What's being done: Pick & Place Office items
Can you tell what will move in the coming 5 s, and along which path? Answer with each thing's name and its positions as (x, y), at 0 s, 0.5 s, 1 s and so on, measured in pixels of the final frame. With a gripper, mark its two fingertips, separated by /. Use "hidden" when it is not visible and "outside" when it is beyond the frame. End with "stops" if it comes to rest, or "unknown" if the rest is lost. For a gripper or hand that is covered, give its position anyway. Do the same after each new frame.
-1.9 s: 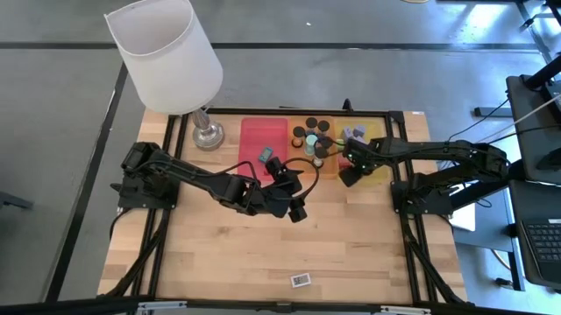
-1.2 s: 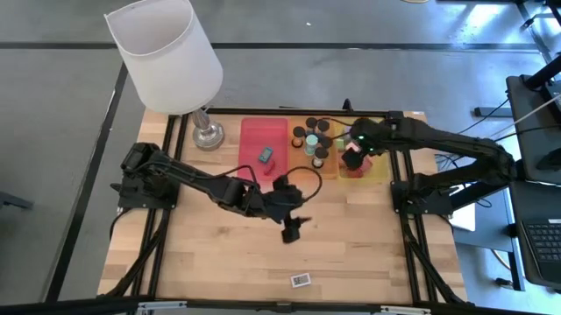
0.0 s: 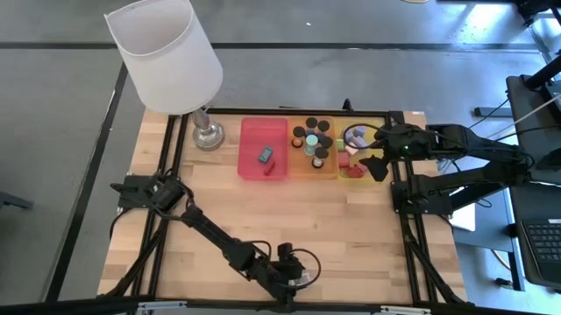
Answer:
white eraser with dark label: (301, 280) (301, 280) (301, 280) (303, 278) (293, 236) (282, 194) (273, 160) hidden hidden hidden hidden
robot's left gripper: (305, 269)/(306, 286) (304, 273)/(302, 290) (298, 270)/(294, 285) (298, 271)/(296, 280) (309, 259)/(311, 269) (306, 193)/(313, 200) (265, 168)/(273, 171) (264, 166)/(271, 170) (256, 150)/(264, 151) (253, 141)/(261, 143) (252, 143)/(260, 145)
robot's right gripper: (359, 162)/(369, 147) (360, 162)/(370, 148) (360, 162)/(370, 148) (360, 162)/(370, 148) (360, 161)/(370, 147) (359, 161)/(369, 147) (360, 150)/(373, 137) (355, 140)/(371, 129) (345, 142)/(361, 132) (340, 142)/(356, 132) (337, 143)/(353, 134)

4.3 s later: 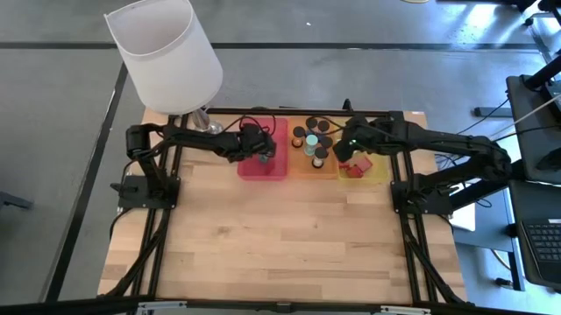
robot's left gripper: (254, 141)/(262, 142) (253, 144)/(261, 146) (252, 143)/(261, 145) (256, 143)/(267, 146) (254, 136)/(261, 143) (233, 162)/(237, 167) (219, 168)/(222, 171) (217, 168)/(220, 171) (217, 169)/(219, 172) (221, 176)/(223, 179) (228, 177)/(229, 178)
robot's right gripper: (341, 142)/(358, 132) (337, 142)/(353, 133) (337, 143)/(352, 134) (336, 146)/(351, 136) (325, 150)/(334, 134) (324, 158)/(332, 142) (337, 159)/(345, 146) (346, 162)/(353, 151) (348, 161)/(354, 153) (346, 162)/(351, 155) (345, 166)/(350, 156)

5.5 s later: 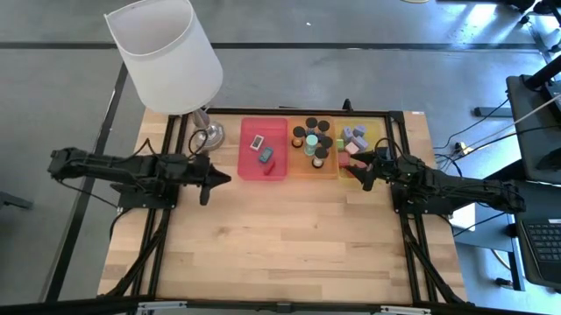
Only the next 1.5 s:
robot's left gripper: (231, 178)/(231, 179) (230, 175)/(230, 176) (227, 162)/(227, 163) (226, 163)/(226, 164)

